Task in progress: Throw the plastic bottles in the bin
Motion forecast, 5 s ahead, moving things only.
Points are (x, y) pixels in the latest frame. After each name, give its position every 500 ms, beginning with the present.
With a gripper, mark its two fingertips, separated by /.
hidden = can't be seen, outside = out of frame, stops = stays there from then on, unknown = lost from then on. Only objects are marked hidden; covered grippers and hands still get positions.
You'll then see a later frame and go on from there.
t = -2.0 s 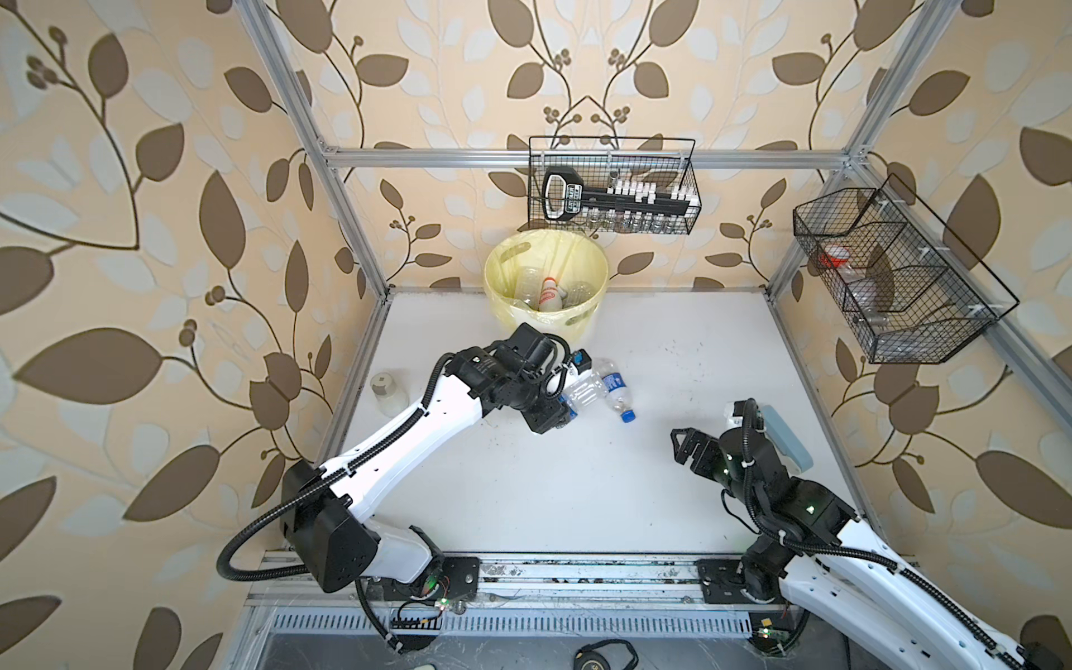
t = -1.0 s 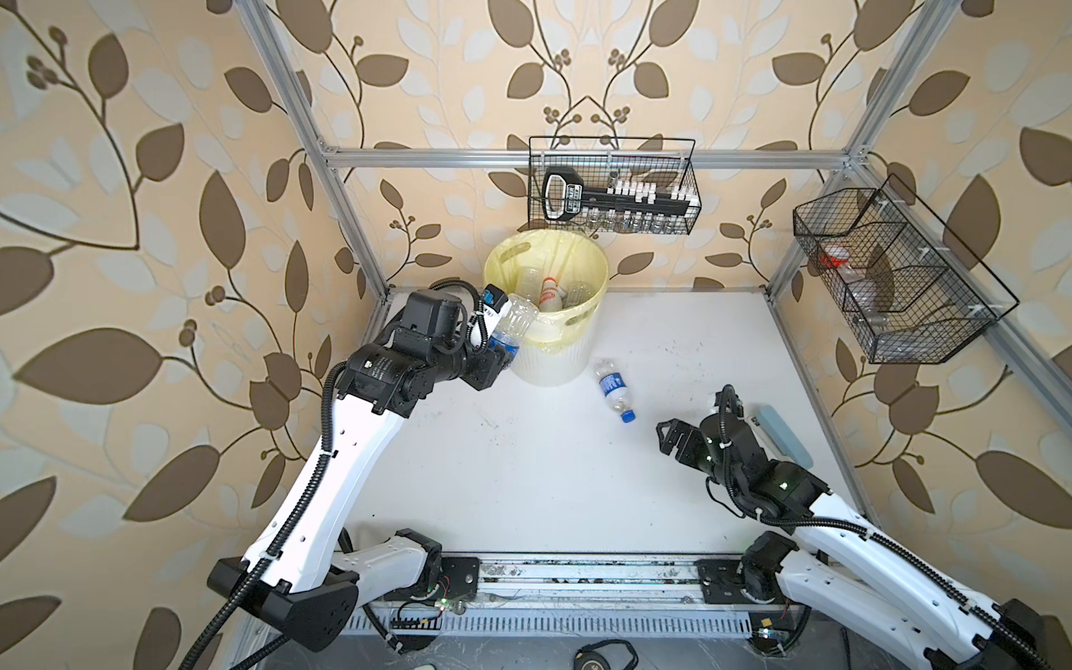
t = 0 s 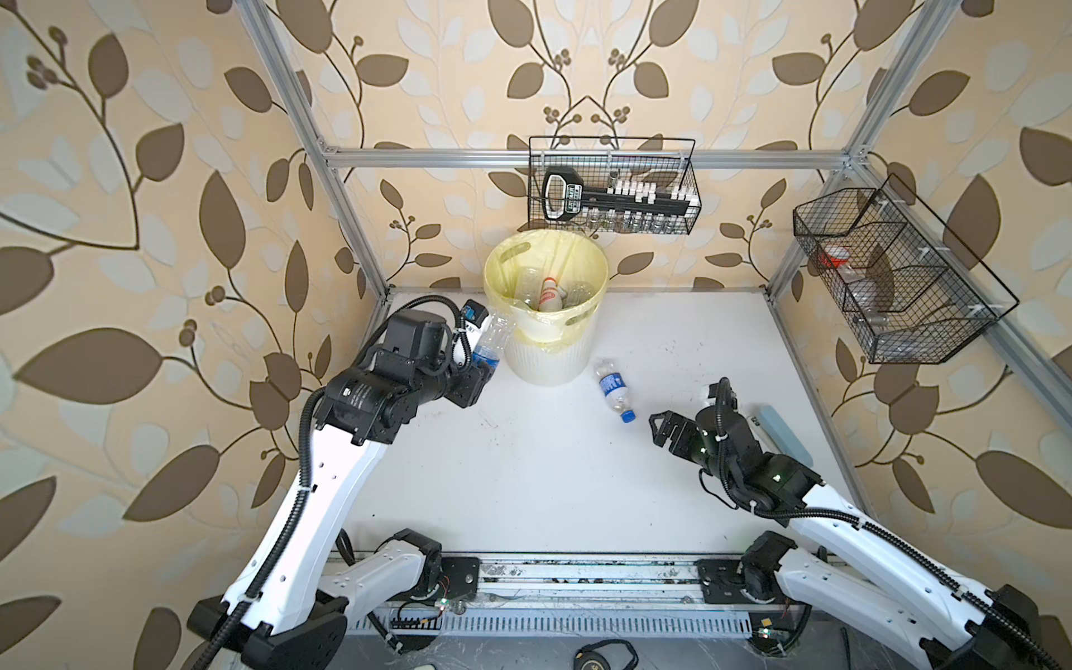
clear bottle with blue label and white cap: (486, 348) (546, 290) stops
robot's left gripper: (465, 356)/(492, 371) (524, 229)/(565, 247) (484, 262)/(532, 280) (484, 343)/(525, 364) (481, 375)/(519, 397) (469, 390)/(506, 411) (453, 406)/(491, 422) (446, 414)/(484, 426) stops
robot's right gripper: (652, 419)/(689, 434) (652, 418)/(688, 434) (653, 420)/(690, 435) (652, 409)/(691, 426) (656, 402)/(697, 419) (650, 393)/(695, 404) (633, 389)/(675, 393) (617, 388)/(656, 391) (606, 387)/(644, 388) (604, 385)/(632, 385) (602, 386)/(619, 386)

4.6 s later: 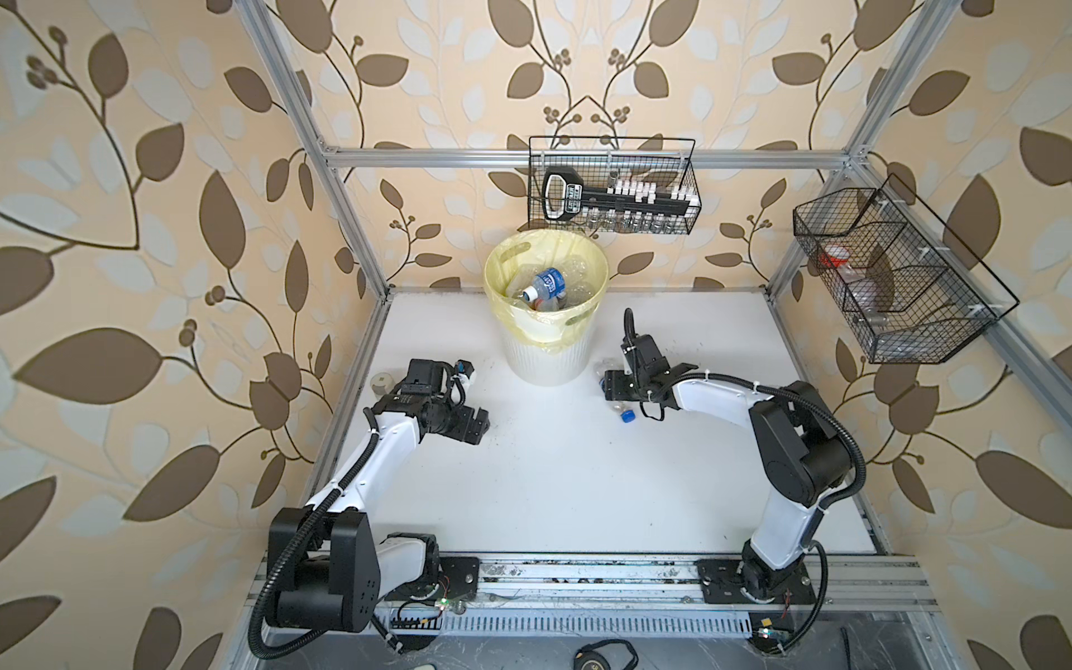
clear bottle with blue label and blue cap: (615, 389) (611, 389) (620, 380) (628, 365) (635, 349) (639, 336) (645, 354) (574, 299) stops
robot's right gripper: (603, 386)/(631, 386) (603, 386)/(619, 386) (619, 401)/(634, 402) (629, 379)/(643, 381) (625, 335)/(639, 337) (638, 336)/(652, 337) (641, 356)/(656, 358) (564, 228)/(605, 234) (599, 249)/(638, 256) (615, 284)/(656, 292) (646, 324)/(690, 330)

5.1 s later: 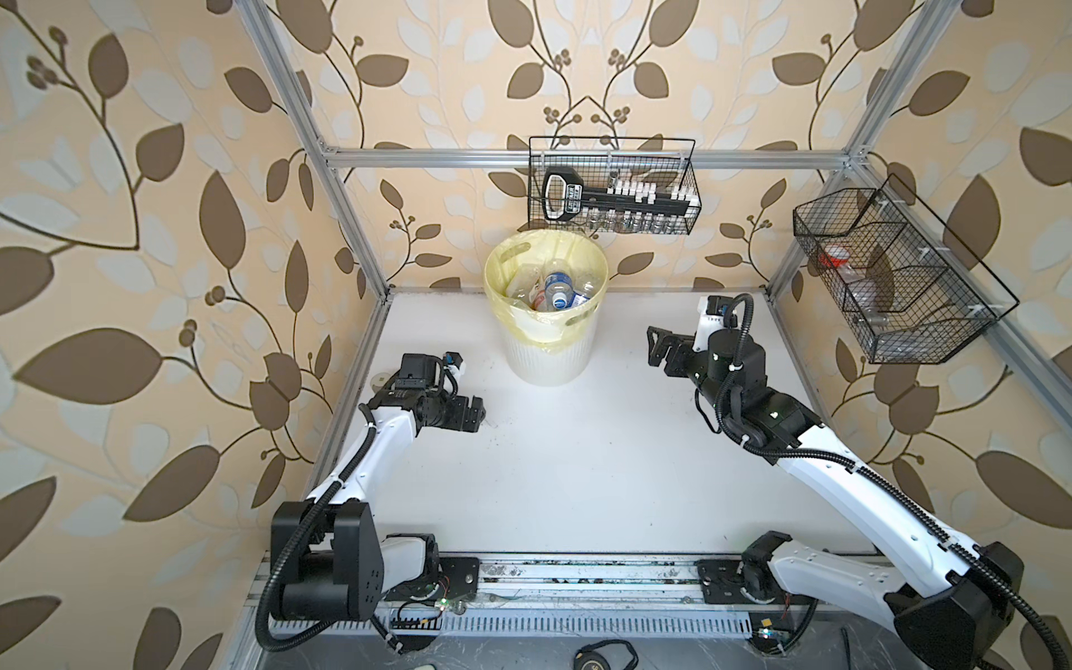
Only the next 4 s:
robot's left gripper: (444, 409)/(483, 414) (421, 383)/(463, 384) (423, 375)/(464, 374) (421, 368)/(463, 366) (423, 384)/(464, 379) (428, 390)/(468, 386) stops
robot's right gripper: (650, 330)/(695, 335) (675, 367)/(723, 369) (699, 376)/(750, 383) (712, 393)/(763, 402) (729, 404)/(780, 419) (743, 399)/(792, 419) (729, 396)/(776, 412) (713, 394)/(759, 403) (709, 386)/(754, 393)

